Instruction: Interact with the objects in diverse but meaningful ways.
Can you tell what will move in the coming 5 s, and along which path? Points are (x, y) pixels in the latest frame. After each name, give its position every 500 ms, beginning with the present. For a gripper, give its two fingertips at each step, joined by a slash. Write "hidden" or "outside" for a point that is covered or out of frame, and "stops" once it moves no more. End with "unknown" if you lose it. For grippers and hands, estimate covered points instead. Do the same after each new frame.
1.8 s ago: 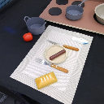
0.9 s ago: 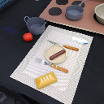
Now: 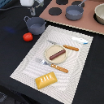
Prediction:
red toy tomato: (28, 37) (28, 37) (28, 37) (28, 37) (28, 37) (28, 37) (28, 37) (28, 37) hidden hidden (27, 39)
gripper: (34, 12)/(41, 4) (32, 18)/(37, 9) (28, 26)/(32, 16) (25, 31)/(29, 22) (23, 34)/(28, 25) (24, 36)/(28, 27) (26, 39)/(27, 29) (27, 40)/(27, 31) (27, 42)/(26, 33) (27, 44)/(26, 34) (27, 44)/(26, 34)

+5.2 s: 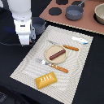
red toy tomato: (27, 39) (28, 39) (33, 33) (44, 29) (55, 26) (59, 28) (58, 31) (58, 32) stops
gripper: (27, 42)/(26, 36) (27, 41)/(27, 36) (30, 35)/(30, 30) (41, 31)/(40, 26) (53, 27)/(51, 23) (59, 29)/(58, 25) (58, 33)/(56, 29) (59, 35)/(55, 28) (66, 29)/(61, 23) (68, 34)/(66, 26) (72, 37)/(71, 29)

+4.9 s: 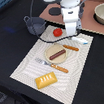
white and blue toy fish: (80, 40) (80, 40) (80, 40) (80, 40) (80, 40) (80, 40) (82, 41) (89, 35) (87, 35) (78, 39) (69, 41)
gripper: (71, 37)/(70, 28) (74, 38)/(74, 29) (72, 41)/(76, 32) (72, 43)/(78, 35) (72, 43)/(80, 35) (73, 42)/(78, 37) (76, 40)/(78, 38) (83, 33)/(85, 31) (81, 30)/(84, 28) (74, 33)/(77, 32) (67, 35)/(70, 35)

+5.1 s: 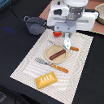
white and blue toy fish: (67, 42) (65, 43) (62, 44) (62, 45) (66, 44) (68, 44) (67, 43) (64, 44) (60, 47) (58, 47) hidden
gripper: (65, 35)/(69, 35) (63, 35)/(66, 37) (63, 36)/(66, 38) (61, 39)/(65, 40) (62, 39)/(65, 38) (62, 40)/(64, 38) (61, 40)/(62, 38) (59, 42)/(60, 39) (55, 45)/(55, 42) (54, 44)/(54, 41) (54, 44)/(53, 41)

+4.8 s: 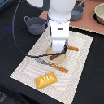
gripper: (54, 44)/(53, 41) (54, 45)/(53, 42) (54, 49)/(53, 40) (62, 47)/(60, 35) (63, 45)/(61, 32) (56, 54)/(56, 40) (53, 66)/(54, 51) (52, 74)/(54, 58) (48, 80)/(51, 64) (46, 83)/(47, 67) (48, 83)/(45, 68)

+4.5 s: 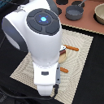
gripper: (46, 83)/(47, 67) (48, 83)/(45, 68) (48, 85)/(45, 69) (47, 86)/(44, 70) (46, 84)/(44, 73) (48, 84)/(46, 75) (52, 83)/(50, 71) (50, 72)/(47, 59) (41, 70)/(39, 57) (35, 73)/(34, 60) (33, 68)/(32, 55)

